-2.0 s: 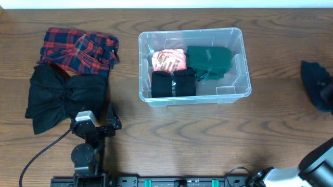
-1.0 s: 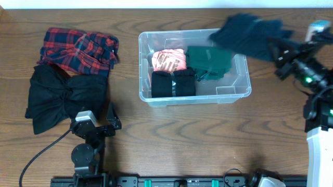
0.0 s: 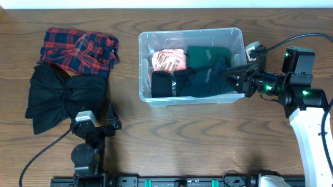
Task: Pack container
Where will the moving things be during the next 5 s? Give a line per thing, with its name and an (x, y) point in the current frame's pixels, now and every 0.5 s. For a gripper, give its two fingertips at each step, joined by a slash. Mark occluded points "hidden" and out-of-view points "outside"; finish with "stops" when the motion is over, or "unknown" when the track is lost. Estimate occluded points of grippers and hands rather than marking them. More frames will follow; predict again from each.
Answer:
navy folded garment: (209, 81) (216, 87) (214, 87) (215, 88) (216, 91) stops
robot's left gripper: (85, 107)/(111, 103) (85, 107)/(111, 103) (85, 107)/(111, 103) (85, 107)/(111, 103) (85, 107)/(111, 103) (85, 107)/(111, 103) (85, 107)/(111, 103) (85, 107)/(111, 103) (83, 109)/(110, 104) (90, 96)/(117, 94) (91, 106)/(116, 104)
robot's right gripper: (221, 75)/(226, 71) (224, 69)/(232, 64) (206, 79)/(206, 79) (212, 92)/(212, 92) (214, 91)/(214, 91) (215, 90)/(215, 90) (220, 40)/(246, 37) (276, 30)/(303, 38) (279, 31)/(307, 39) stops

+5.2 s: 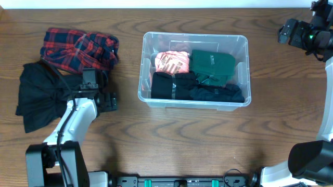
large black garment: (56, 95) (52, 94) (52, 94) (59, 81) (67, 68) (84, 55) (139, 44) (194, 33) (228, 35) (236, 36) (238, 36)
robot's left gripper: (84, 105)/(108, 103) (72, 101)/(97, 99) (67, 102)/(92, 100) (73, 103)/(81, 103) (68, 91)/(70, 91) (72, 54)/(74, 53) (114, 18)/(116, 17) (188, 22)/(189, 22) (225, 25)/(226, 25) (232, 28)/(233, 27) (234, 27)/(235, 26)

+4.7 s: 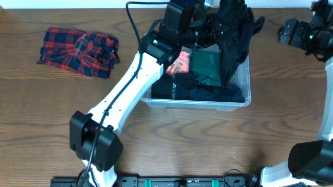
navy folded garment: (217, 93) (219, 90) (221, 86) stops
large black garment: (237, 36) (237, 36) (235, 39) (236, 39) (241, 42) (245, 47) (240, 52) (224, 56) (207, 60) (194, 69) (192, 72)
robot's left gripper: (234, 26)/(235, 25) (233, 29)/(235, 28) (227, 40)/(229, 39) (231, 35)/(232, 34) (236, 35)/(238, 34) (243, 46)/(245, 46) (239, 52)/(240, 51) (210, 51)/(212, 51) (188, 56)/(201, 53) (159, 50)/(175, 48) (164, 47)/(175, 50)

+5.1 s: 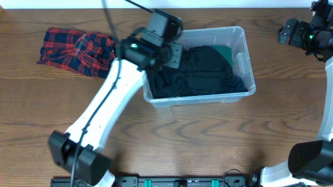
robot's left gripper: (171, 51)/(177, 52) (184, 66)/(185, 67) (186, 67)/(186, 67) (170, 44)/(185, 50) (106, 29)/(126, 31) (103, 38)/(122, 41) (102, 44)/(120, 50) (100, 50)/(118, 56) (94, 49)/(112, 55) (98, 57)/(100, 58) (79, 32)/(80, 32)

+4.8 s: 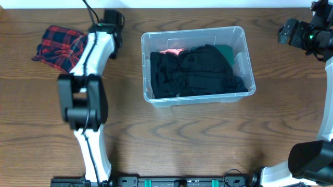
red plaid shirt: (72, 51) (75, 53) (79, 55) (79, 55) (79, 55) (79, 54) (80, 51) (82, 49) (78, 33) (104, 25) (149, 29)
robot's left gripper: (92, 50)/(94, 51) (66, 25)/(68, 25) (57, 41)/(71, 34) (57, 55)/(65, 45) (57, 71)/(60, 61) (60, 73)/(63, 63) (68, 65)/(71, 58) (69, 60)/(69, 59) (56, 27)/(56, 26) (86, 8)/(87, 7) (136, 7)/(136, 6)

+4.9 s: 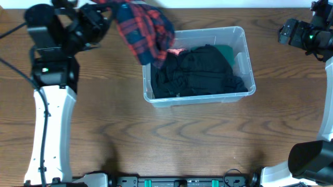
red plaid shirt: (139, 28) (174, 30) (193, 34) (197, 38) (200, 50) (199, 53) (194, 65) (194, 66) (194, 65) (195, 65) (197, 65)
robot's left gripper: (118, 5)/(119, 5) (179, 16)/(180, 16) (189, 28)/(190, 27) (193, 29)/(194, 28) (199, 45)/(199, 44) (197, 45)/(202, 37) (205, 42)/(212, 32) (189, 43)/(203, 47) (166, 48)/(178, 53) (169, 55)/(180, 59) (169, 54)/(182, 60)

